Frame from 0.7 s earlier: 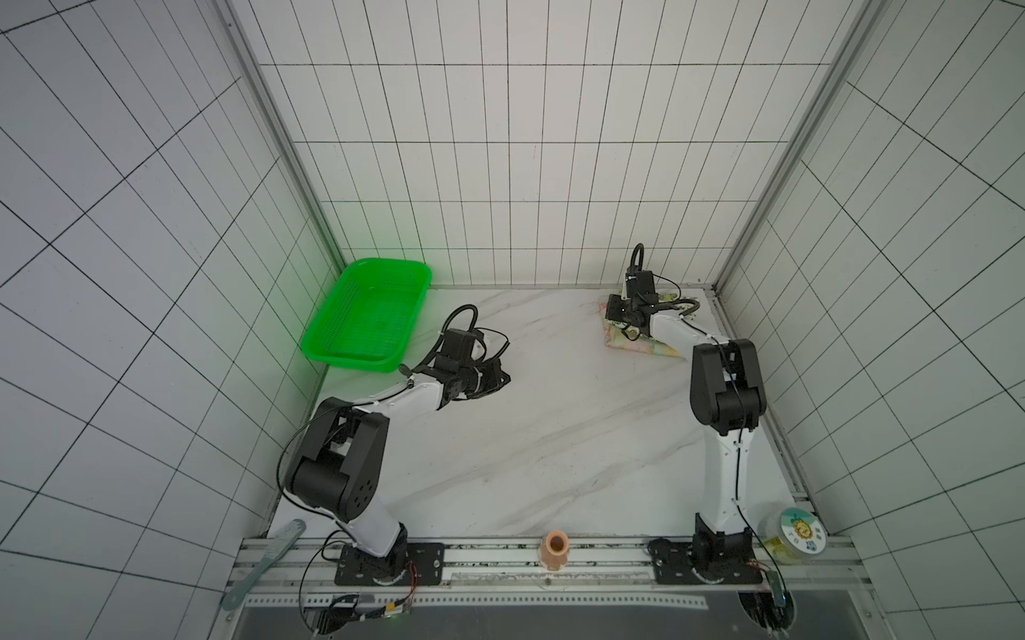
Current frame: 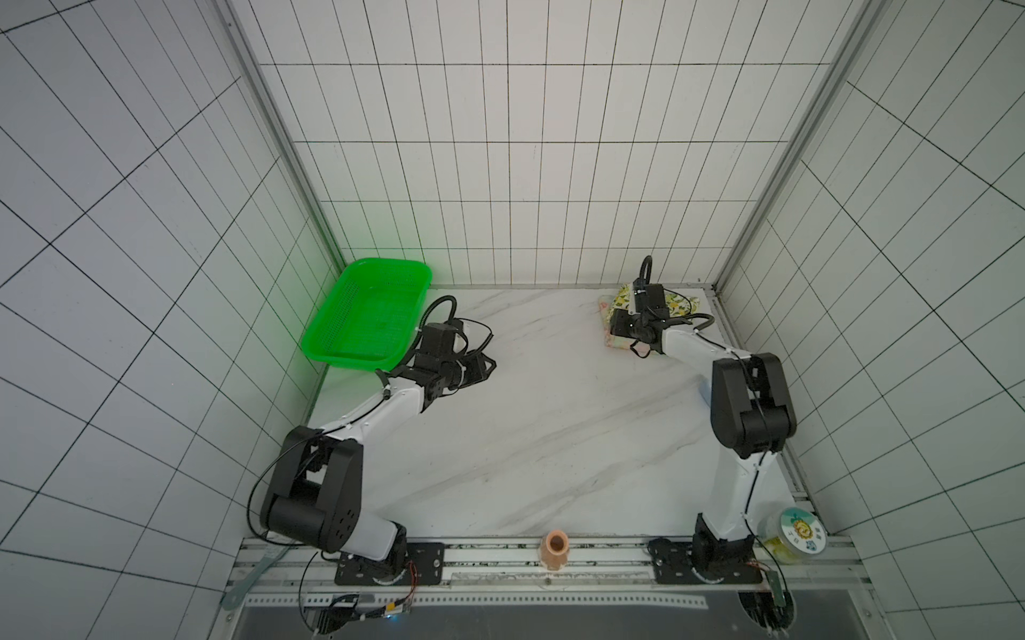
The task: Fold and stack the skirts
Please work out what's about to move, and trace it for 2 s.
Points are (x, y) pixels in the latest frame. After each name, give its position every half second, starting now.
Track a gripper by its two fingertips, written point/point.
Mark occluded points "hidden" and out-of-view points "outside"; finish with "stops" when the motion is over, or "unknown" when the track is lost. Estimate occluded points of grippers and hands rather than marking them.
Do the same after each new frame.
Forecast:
robot's left gripper: (487, 368)/(495, 365) (404, 338)/(441, 325) (387, 352)/(426, 344) (388, 366)/(425, 358) (390, 366)/(428, 360)
robot's right gripper: (612, 319)/(632, 322) (666, 326)/(705, 334) (672, 355)/(713, 363) stops

